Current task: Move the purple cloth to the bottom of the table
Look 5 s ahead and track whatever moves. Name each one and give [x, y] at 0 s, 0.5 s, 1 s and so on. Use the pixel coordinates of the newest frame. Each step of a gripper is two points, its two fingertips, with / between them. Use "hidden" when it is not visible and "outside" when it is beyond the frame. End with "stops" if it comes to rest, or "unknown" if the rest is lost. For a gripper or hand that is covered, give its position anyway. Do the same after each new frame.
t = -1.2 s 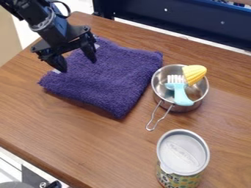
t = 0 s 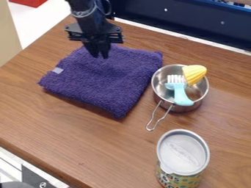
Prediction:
purple cloth: [105, 75] [105, 75] [105, 75] [102, 83] [92, 97] [79, 111] [71, 119] [74, 121] [84, 123] [92, 126] [90, 127]
black robot gripper: [96, 57]/[105, 58] [98, 63]/[106, 64] [100, 69]/[106, 70] [99, 79]/[104, 79] [89, 92]/[95, 92] [76, 104]/[83, 104] [69, 112]/[76, 112] [73, 113]/[79, 113] [82, 115]/[88, 115] [90, 117]/[97, 117] [83, 107]/[102, 107]

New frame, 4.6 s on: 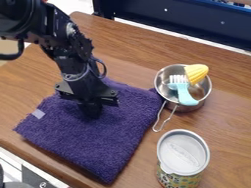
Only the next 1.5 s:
purple cloth: [92, 126] [89, 128] stops
black robot gripper: [91, 117]/[97, 117] [81, 104]/[103, 104] [75, 87]/[106, 87] [76, 68]/[106, 68]

